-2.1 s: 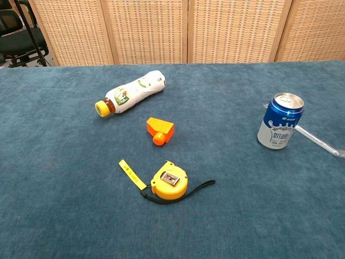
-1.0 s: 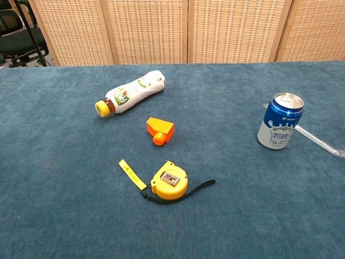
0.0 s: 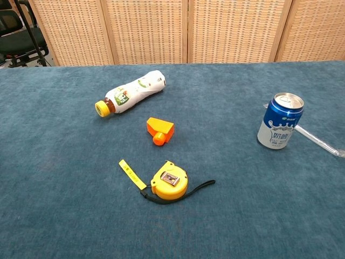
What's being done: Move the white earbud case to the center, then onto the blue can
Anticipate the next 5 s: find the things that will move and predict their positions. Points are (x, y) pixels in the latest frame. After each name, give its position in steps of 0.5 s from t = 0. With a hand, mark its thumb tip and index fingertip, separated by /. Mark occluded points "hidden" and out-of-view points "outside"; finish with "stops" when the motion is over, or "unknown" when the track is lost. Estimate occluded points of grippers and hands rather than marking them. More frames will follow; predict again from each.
white earbud case: hidden hidden (16, 109) (100, 121) (189, 134) (187, 138) stops
left robot hand: outside outside outside (89, 132)/(105, 109) (180, 144)/(190, 123) (184, 131)/(201, 82) (67, 83)/(82, 16) outside outside outside outside
right robot hand: outside outside outside outside outside outside outside outside (266, 90)/(270, 24) (207, 124)/(179, 76) (202, 145)/(182, 110)

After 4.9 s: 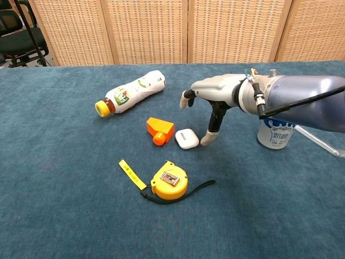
white earbud case: (187, 139) (187, 139) (187, 139) (189, 136) (216, 81) (293, 32) (326, 54) (300, 83) (286, 91) (287, 96) (287, 93)
right robot hand: (203, 143)/(183, 107) (197, 153)/(181, 120) (189, 156)/(180, 129) (188, 151)/(182, 127) (216, 98)/(208, 70) (291, 51)/(283, 20) (325, 71)/(315, 44) (300, 99)/(288, 75) (286, 105)/(276, 82) (287, 111)/(276, 89) (284, 104)/(271, 89)

